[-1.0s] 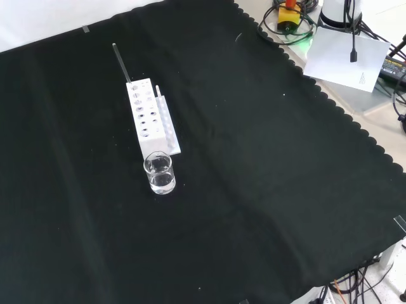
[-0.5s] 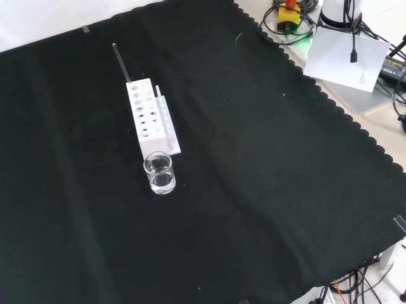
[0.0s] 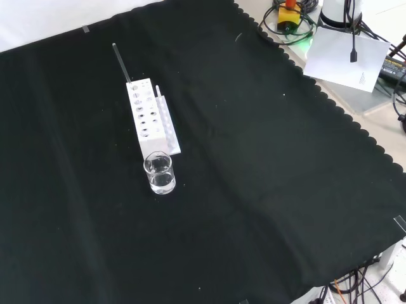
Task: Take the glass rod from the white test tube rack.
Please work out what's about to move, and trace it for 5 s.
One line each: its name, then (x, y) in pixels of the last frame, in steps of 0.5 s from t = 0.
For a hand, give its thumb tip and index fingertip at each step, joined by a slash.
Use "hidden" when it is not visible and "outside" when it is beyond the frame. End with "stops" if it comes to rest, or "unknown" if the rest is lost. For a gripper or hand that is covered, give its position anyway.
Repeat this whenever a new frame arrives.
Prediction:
white and black robot hand: outside outside outside outside outside outside outside (122, 30)/(74, 22) (122, 36)/(77, 29) (122, 43)/(80, 38) (122, 51)/(84, 47)

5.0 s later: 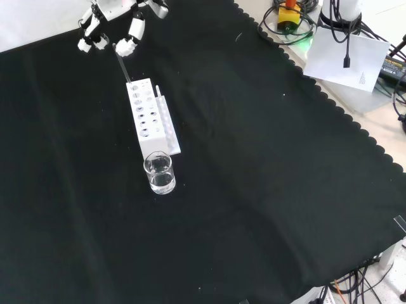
clear glass rod: (128, 75) (128, 75) (128, 75) (128, 75) (128, 75) (128, 75) (128, 74) (128, 74) (124, 66) (119, 51) (114, 40)
white and black robot hand: (122, 51)/(84, 47) (122, 53)/(91, 52) (121, 51)/(99, 51) (123, 51)/(103, 53) (126, 53)/(101, 55) (128, 54)/(102, 56) (127, 52)/(106, 54) (125, 49)/(110, 51) (122, 37)/(110, 39) (120, 20)/(107, 20) (118, 6)/(105, 4)

